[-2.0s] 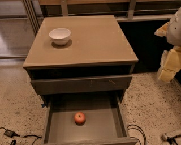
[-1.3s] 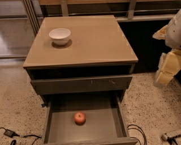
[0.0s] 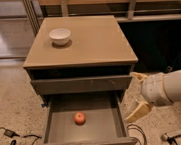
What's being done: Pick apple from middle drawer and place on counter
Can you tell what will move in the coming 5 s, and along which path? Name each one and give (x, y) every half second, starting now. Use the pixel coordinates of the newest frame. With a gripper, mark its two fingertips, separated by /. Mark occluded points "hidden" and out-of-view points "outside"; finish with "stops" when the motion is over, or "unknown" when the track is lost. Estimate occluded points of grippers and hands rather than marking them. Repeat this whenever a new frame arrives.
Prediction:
robot gripper: (130, 74)/(126, 121) (116, 81)/(113, 126) (108, 83)/(107, 127) (102, 87)/(100, 131) (97, 91)/(93, 132) (93, 93)/(88, 131) (88, 95)/(83, 128) (84, 98)/(80, 129) (84, 101)/(79, 132) (84, 103)/(79, 133) (84, 105)/(78, 133)

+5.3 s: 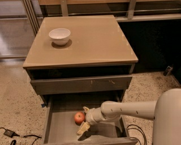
red apple: (80, 118) (79, 119) (78, 120) (77, 121) (77, 121) (77, 122) (79, 118) (81, 111) (83, 101) (86, 91) (87, 85)
robot gripper: (84, 107)/(78, 134) (82, 110)/(78, 132) (81, 114)/(77, 129) (80, 116)/(77, 128) (80, 116)/(77, 128) (80, 116)/(77, 128) (82, 112)/(79, 125) (84, 105)/(81, 118) (87, 94)/(84, 109) (90, 83)/(87, 100) (91, 77)/(88, 94)

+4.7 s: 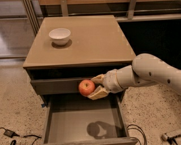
red apple: (87, 88) (87, 84) (90, 70) (94, 56) (92, 55) (90, 41) (90, 29) (92, 28) (93, 30) (93, 33) (90, 37)
robot gripper: (91, 80)/(88, 97) (91, 75)/(88, 93) (95, 61)/(92, 80) (100, 46)/(95, 67) (97, 45)/(93, 65) (95, 33)/(91, 50) (95, 22)/(89, 37) (96, 22)/(91, 35) (97, 24)/(94, 37) (97, 27)/(94, 40) (94, 31)/(91, 43)

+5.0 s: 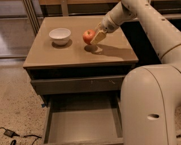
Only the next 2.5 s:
red apple: (90, 37) (90, 40) stops

